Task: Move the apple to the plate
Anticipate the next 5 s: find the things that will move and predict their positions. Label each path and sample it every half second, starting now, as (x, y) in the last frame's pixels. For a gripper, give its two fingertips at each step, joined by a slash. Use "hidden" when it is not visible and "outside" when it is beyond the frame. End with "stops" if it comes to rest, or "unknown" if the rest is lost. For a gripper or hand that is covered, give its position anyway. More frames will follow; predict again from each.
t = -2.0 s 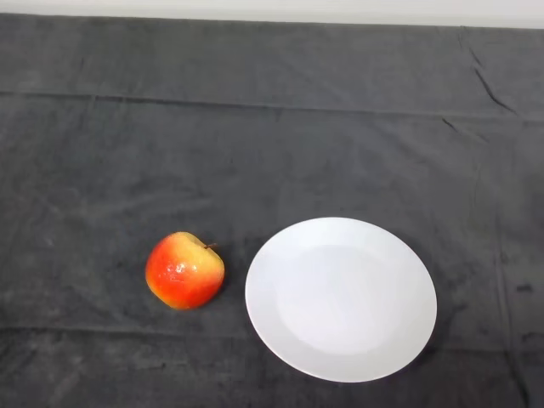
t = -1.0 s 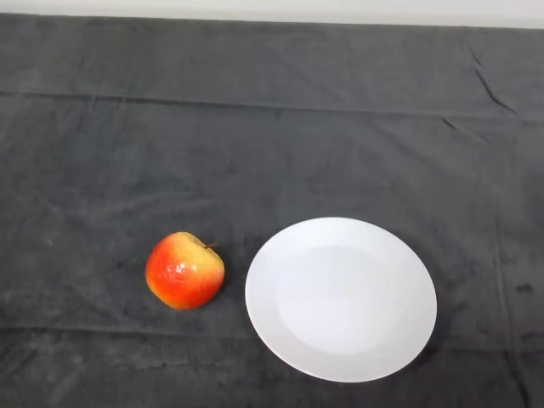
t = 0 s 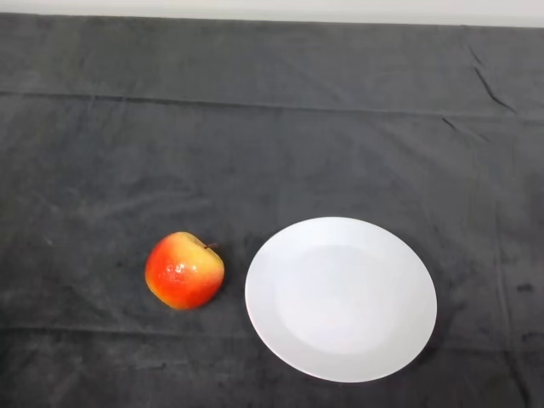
red and yellow apple: (184, 270) (184, 270) (184, 270) (184, 270) (184, 270) (184, 270) (183, 273) (180, 253) (199, 247) (252, 237) (309, 252)
black robot gripper: outside (38, 245)/(0, 136) (121, 269)/(0, 143) (187, 306)/(65, 157) (218, 326)/(122, 166) (241, 332)/(155, 171) (232, 296)/(218, 231) (230, 279)/(218, 214) (248, 272)/(239, 203) (301, 267)/(297, 194) (354, 286)/(356, 213)

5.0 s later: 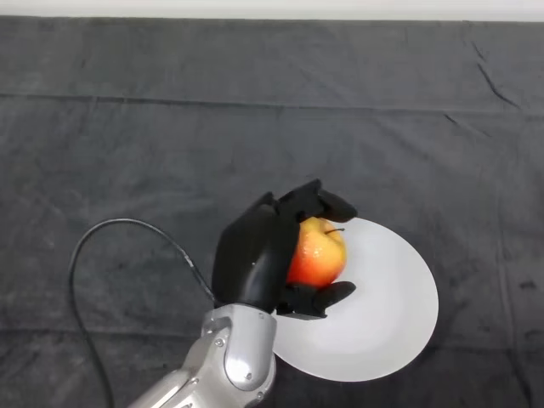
red and yellow apple: (309, 252) (337, 280) (355, 280) (357, 279) (353, 284) (350, 283) (357, 283) (355, 280) (359, 284) (352, 281) (357, 285)
black robot gripper: (354, 286)/(356, 213) (379, 318)/(385, 246) (398, 321)/(406, 249) (388, 359)/(364, 176) (342, 292)/(292, 98) (252, 250)/(150, 59) (122, 215)/(0, 72) outside outside outside outside

